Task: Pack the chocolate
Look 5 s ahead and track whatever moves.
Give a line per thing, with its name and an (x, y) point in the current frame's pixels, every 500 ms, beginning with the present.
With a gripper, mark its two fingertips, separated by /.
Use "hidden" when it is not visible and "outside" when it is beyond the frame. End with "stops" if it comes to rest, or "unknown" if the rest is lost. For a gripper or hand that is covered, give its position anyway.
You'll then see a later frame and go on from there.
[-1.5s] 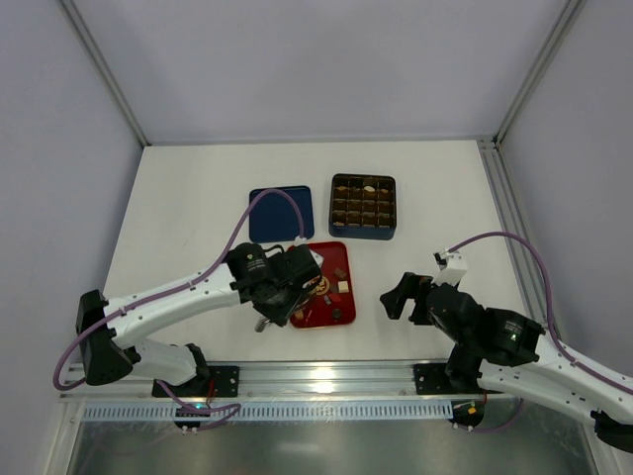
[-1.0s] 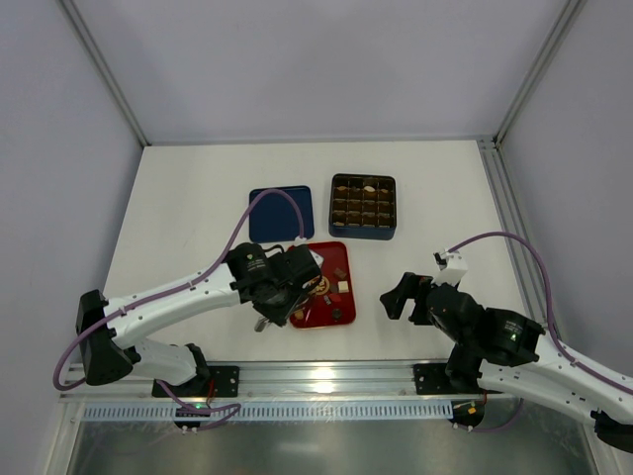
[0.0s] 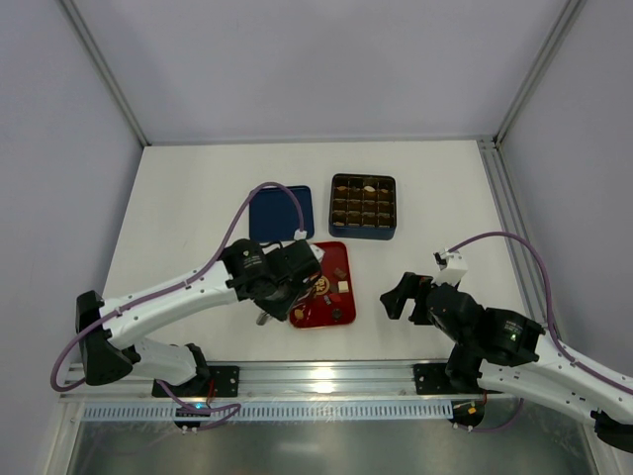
metal tongs: (286, 302) (293, 279) (300, 257) (308, 230) (324, 199) (327, 198) (326, 199) (325, 200) (327, 200) (317, 200) (266, 201)
robot's left gripper: (277, 310)/(284, 315) (278, 308)/(285, 313) (285, 289)/(292, 294) (300, 237)/(308, 240) (318, 204)/(325, 206) (320, 204)/(328, 206) (319, 206)/(326, 208) (318, 207)/(325, 210) (317, 206)/(327, 209) (315, 204)/(326, 207) (241, 211)/(254, 210)

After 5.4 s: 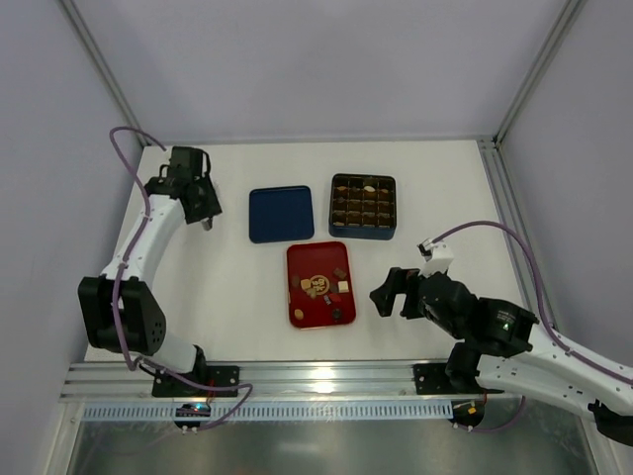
metal tongs: (206, 199) (195, 200) (195, 211) (193, 220) stops
robot's left gripper: (204, 218)/(217, 213) (189, 219)/(202, 213) (192, 229)/(209, 222) (191, 239)/(214, 229) (183, 215)/(208, 203) (233, 204)/(252, 199) (241, 216)/(255, 211) (247, 216)/(252, 214) (252, 215)/(252, 215) (246, 216)/(246, 216) (241, 215)/(241, 215)
robot's right gripper: (373, 294)/(405, 291) (366, 293)/(398, 289) (366, 296)/(397, 293) (366, 297)/(398, 294) (365, 296)/(397, 293) (353, 260)/(385, 260) (329, 227)/(359, 229) (307, 210)/(335, 211) (298, 200)/(326, 199) (301, 195)/(328, 194) (297, 200)/(323, 199)

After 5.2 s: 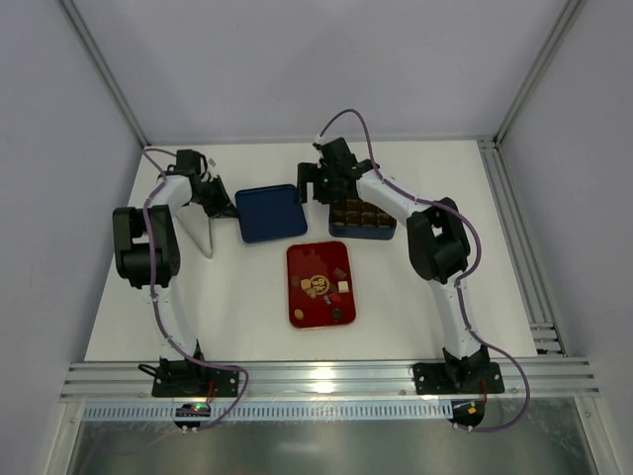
blue tin lid: (271, 214) (273, 214) (274, 209) (274, 206) (276, 203) (292, 193) (319, 185) (318, 188) (318, 188) (319, 188) (335, 186)
robot's left gripper: (240, 215)/(240, 215) (241, 216)/(241, 216) (242, 213)/(242, 213) (244, 215)/(244, 215) (241, 213)/(248, 206) (246, 198)/(267, 195) (296, 215)/(320, 235) (303, 210)/(321, 234) (310, 200)/(322, 216) (319, 205)/(320, 207) (333, 204)/(334, 205)
robot's right gripper: (295, 202)/(321, 201) (288, 204)/(312, 206) (279, 201)/(302, 206) (285, 212)/(290, 214) (287, 202)/(288, 203) (304, 194)/(305, 195) (332, 189)/(333, 191) (331, 191)/(332, 193) (331, 190)/(332, 192) (329, 189)/(334, 195) (361, 160)/(379, 183)

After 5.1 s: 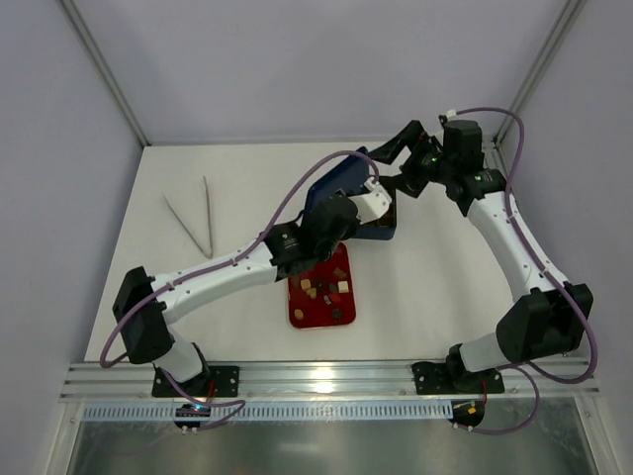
blue tin lid: (337, 186) (343, 164) (365, 179) (365, 179) (365, 187) (363, 190) (363, 193) (357, 194) (353, 195) (349, 196) (345, 196)
robot's left gripper: (336, 203)/(337, 205) (344, 172)/(345, 172) (358, 179)/(358, 178) (354, 175)/(355, 174) (354, 183)/(355, 182) (352, 185)/(352, 185) (351, 188)/(351, 187) (344, 191)/(346, 185) (340, 198)/(343, 189) (334, 200)/(339, 190) (329, 200)/(335, 188)
robot's right gripper: (369, 156)/(387, 179) (400, 157)/(420, 179) (395, 175)/(418, 193) (390, 185)/(413, 203) (388, 187)/(410, 204) (386, 187)/(408, 204) (386, 187)/(408, 204) (386, 188)/(408, 205) (386, 191)/(407, 207) stops

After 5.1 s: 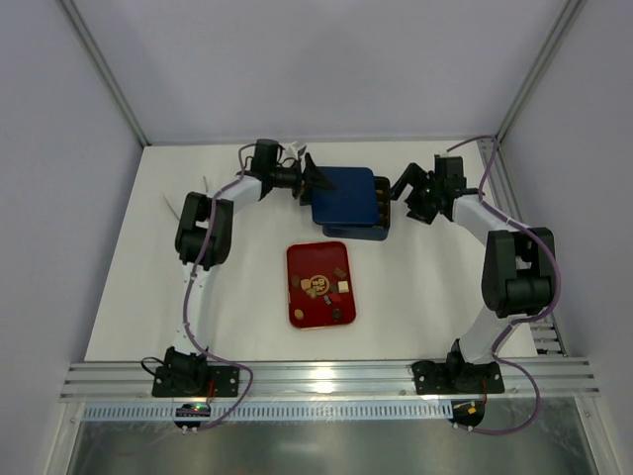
blue tin lid: (344, 196) (344, 196) (343, 196) (346, 195) (349, 195) (351, 195) (351, 195) (354, 197) (356, 200) stops
robot's left gripper: (329, 200)/(335, 188) (322, 198)/(328, 186) (319, 201)/(325, 189) (316, 197)/(322, 189) (315, 198)/(322, 191) (319, 198)/(327, 193) (320, 201)/(328, 197) (324, 203)/(332, 201) stops
robot's right gripper: (385, 196)/(407, 213) (385, 199)/(407, 216) (383, 199)/(404, 215) (378, 197)/(398, 210) (375, 197)/(395, 208) (375, 200)/(394, 211) (375, 201)/(392, 210) (376, 201)/(391, 209) (377, 202)/(392, 209) (379, 208)/(392, 214) (379, 211)/(390, 216)

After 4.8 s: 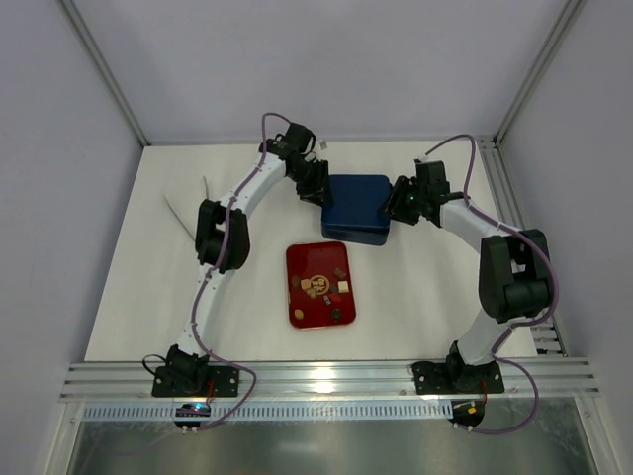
robot's left gripper: (326, 205)/(334, 204) (325, 207)/(335, 206) (321, 209)/(338, 209) (317, 193)/(336, 190) (322, 172)/(337, 164) (323, 177)/(338, 167) (326, 178)/(340, 167) (329, 183)/(342, 172) (331, 184)/(343, 173) (330, 181)/(343, 171) (334, 179)/(346, 169)
robot's right gripper: (379, 210)/(391, 215) (378, 212)/(390, 218) (378, 208)/(394, 215) (380, 198)/(399, 208) (381, 197)/(401, 209) (377, 190)/(397, 205) (375, 190)/(394, 207) stops

